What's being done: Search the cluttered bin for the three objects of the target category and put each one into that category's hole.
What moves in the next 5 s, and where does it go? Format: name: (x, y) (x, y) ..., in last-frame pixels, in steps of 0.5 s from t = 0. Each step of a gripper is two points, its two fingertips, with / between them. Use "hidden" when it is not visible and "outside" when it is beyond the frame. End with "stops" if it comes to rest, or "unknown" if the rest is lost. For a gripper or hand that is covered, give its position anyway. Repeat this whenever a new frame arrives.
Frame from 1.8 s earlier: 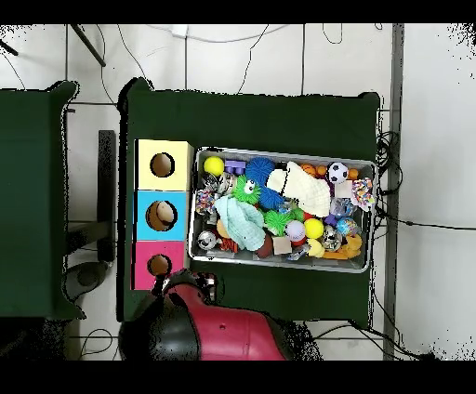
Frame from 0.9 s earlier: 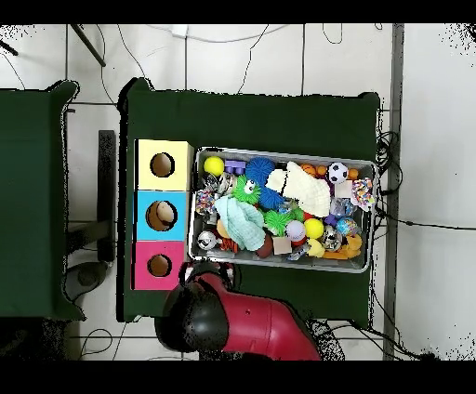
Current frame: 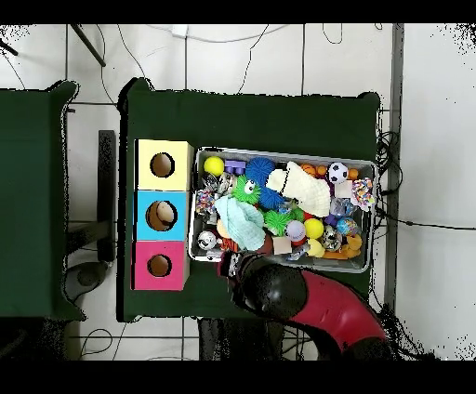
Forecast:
robot gripper: (232, 262)/(256, 262) (234, 263)/(257, 263) (220, 265)/(244, 265) (213, 268)/(237, 268) (217, 252)/(241, 252) (229, 220)/(253, 220) (252, 207)/(277, 207) (274, 214)/(299, 212) (276, 223)/(302, 222) stops

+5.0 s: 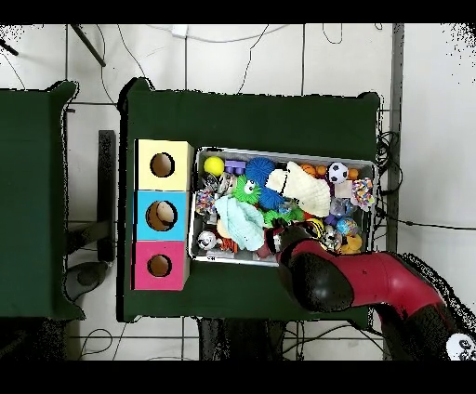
robot gripper: (275, 225)/(300, 224) (275, 225)/(300, 224) (275, 225)/(300, 224) (275, 227)/(300, 225) (272, 230)/(296, 229) (271, 232)/(295, 231) (272, 233)/(296, 231) (284, 231)/(308, 230) (292, 224)/(316, 222) (288, 205)/(309, 203) (247, 205)/(261, 201)

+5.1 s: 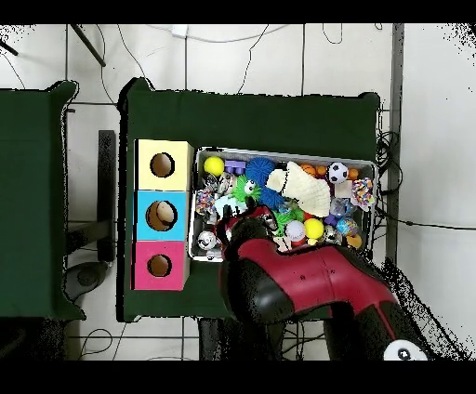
robot gripper: (238, 206)/(251, 201) (261, 213)/(288, 208) (272, 219)/(300, 214) (272, 222)/(300, 218) (264, 230)/(291, 224) (266, 235)/(292, 230) (272, 239)/(297, 234) (285, 234)/(310, 229) (294, 214)/(321, 209) (297, 204)/(324, 199) (295, 203)/(322, 198)

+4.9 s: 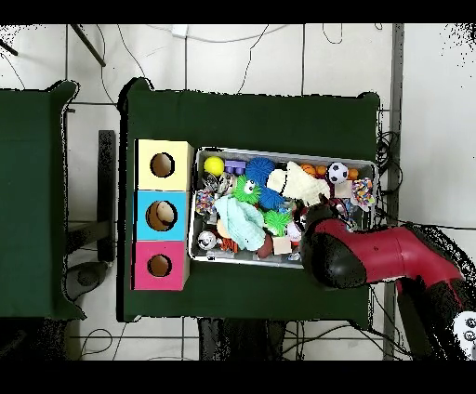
robot gripper: (296, 202)/(323, 197) (291, 207)/(317, 201) (294, 219)/(318, 213) (290, 225)/(315, 219) (286, 227)/(310, 221) (281, 231)/(304, 225) (276, 237)/(298, 230) (278, 238)/(298, 232) (293, 243)/(309, 238) (302, 249)/(320, 245) (296, 249)/(317, 245)

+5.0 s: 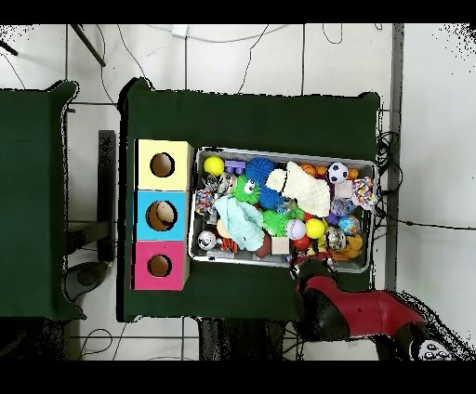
robot gripper: (296, 249)/(317, 245) (291, 250)/(312, 247) (285, 256)/(308, 253) (281, 262)/(303, 259) (280, 265)/(300, 261) (280, 264)/(301, 261) (280, 263)/(302, 260) (281, 262)/(303, 259) (283, 257)/(304, 254) (285, 255)/(305, 252) (287, 254)/(304, 251)

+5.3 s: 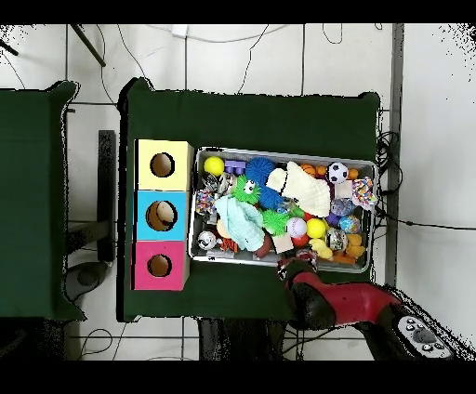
robot gripper: (289, 254)/(302, 252) (297, 257)/(308, 256) (299, 253)/(311, 251) (295, 249)/(311, 247) (287, 246)/(309, 243) (268, 251)/(289, 245) (272, 253)/(294, 249) (289, 255)/(311, 251) (292, 251)/(314, 247) (279, 250)/(302, 247) (281, 256)/(304, 252)

